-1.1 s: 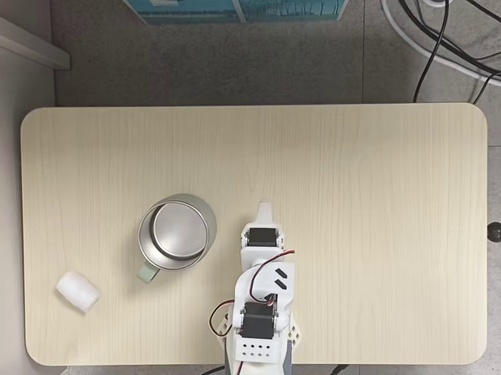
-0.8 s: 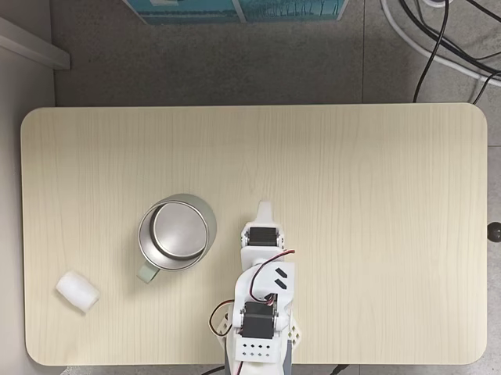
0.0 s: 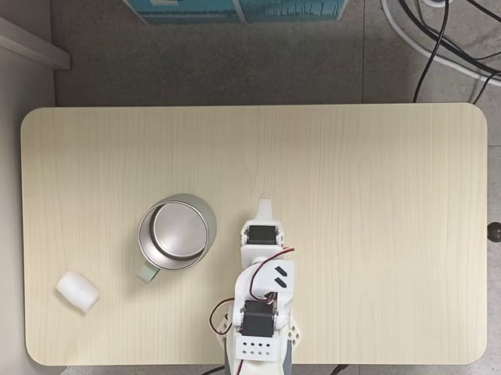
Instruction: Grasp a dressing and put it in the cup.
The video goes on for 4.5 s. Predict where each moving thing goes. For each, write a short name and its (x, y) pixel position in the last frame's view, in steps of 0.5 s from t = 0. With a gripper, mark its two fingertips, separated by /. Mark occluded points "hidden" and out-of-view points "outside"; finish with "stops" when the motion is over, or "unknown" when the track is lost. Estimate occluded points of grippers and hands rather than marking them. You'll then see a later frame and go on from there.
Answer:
white gauze roll: (78, 291) (78, 291) (78, 291) hidden hidden hidden (77, 286) (159, 237) (182, 234) (184, 230)
white robot gripper: (265, 199)/(265, 195) (202, 216)/(209, 216) (100, 284)/(127, 280) (66, 304)/(102, 296) (61, 303)/(90, 295) (57, 303)/(79, 294) (69, 292)/(86, 284) (149, 242)/(169, 241) (172, 239)/(191, 241) (157, 241)/(195, 244)

